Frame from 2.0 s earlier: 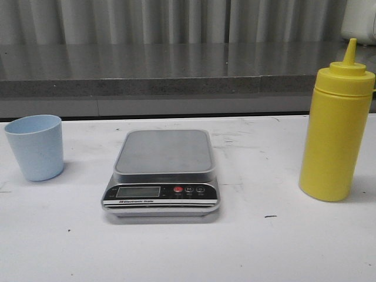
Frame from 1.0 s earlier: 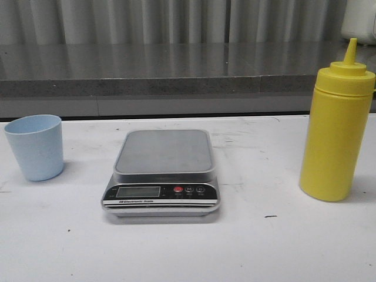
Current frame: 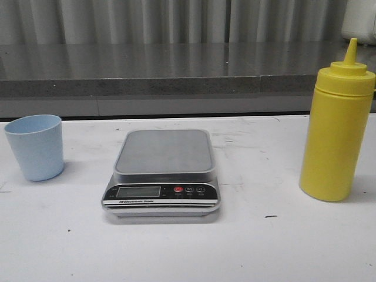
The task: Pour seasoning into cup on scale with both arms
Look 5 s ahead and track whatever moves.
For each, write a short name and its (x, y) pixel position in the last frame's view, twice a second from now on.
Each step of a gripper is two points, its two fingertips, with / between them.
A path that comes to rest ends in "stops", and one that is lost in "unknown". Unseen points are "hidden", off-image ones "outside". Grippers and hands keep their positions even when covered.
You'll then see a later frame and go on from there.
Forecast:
light blue plastic cup: (36, 148) (36, 148) (36, 148) (36, 148) (36, 148) (36, 148) (36, 147) (46, 134) (93, 95) (164, 85) (165, 104)
robot's left gripper: outside outside outside outside outside outside/(28, 132) (12, 139)/(25, 139) (18, 133)/(19, 133) (82, 76)/(84, 76) (154, 76)/(155, 76) (151, 101)/(152, 101)

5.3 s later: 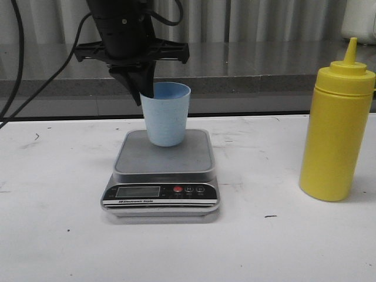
robot's left gripper: (152, 102)/(153, 102) (143, 101)/(162, 102) (105, 34)/(134, 38) outside outside outside stops
robot's right gripper: outside outside outside outside outside outside outside outside outside outside (336, 150)/outside

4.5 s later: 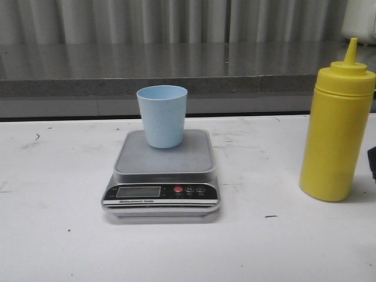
yellow squeeze bottle: (336, 129) (336, 129) (336, 129) (336, 129) (327, 116) (319, 102) (309, 88) (275, 64) (241, 40) (243, 31) (244, 22)
robot's right gripper: outside (335, 150)/outside (313, 177)/(354, 170) (296, 145)/(335, 140) (294, 128)/(328, 125) (295, 127)/(329, 121) (278, 99)/(304, 82) (250, 55)/(263, 30) (234, 58)/(233, 29) (241, 42)/(231, 13) (241, 31)/(228, 1)

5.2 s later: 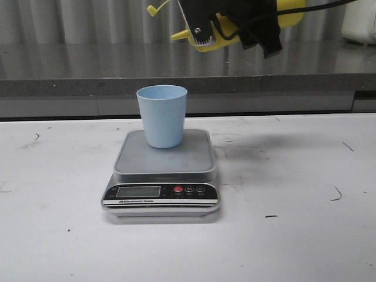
yellow squeeze bottle: (244, 21) (244, 18) (254, 28) (276, 40) (298, 53) (303, 76) (296, 102) (299, 112) (302, 114) stops
robot's right gripper: (243, 31)/(230, 1) (241, 32)/(232, 1) (242, 41)/(249, 9) (289, 29)/(308, 1) (273, 62)/(299, 44) (274, 85)/(302, 77) (265, 111)/(291, 105) (264, 116)/(292, 110) (282, 107)/(316, 101) (361, 80)/outside outside

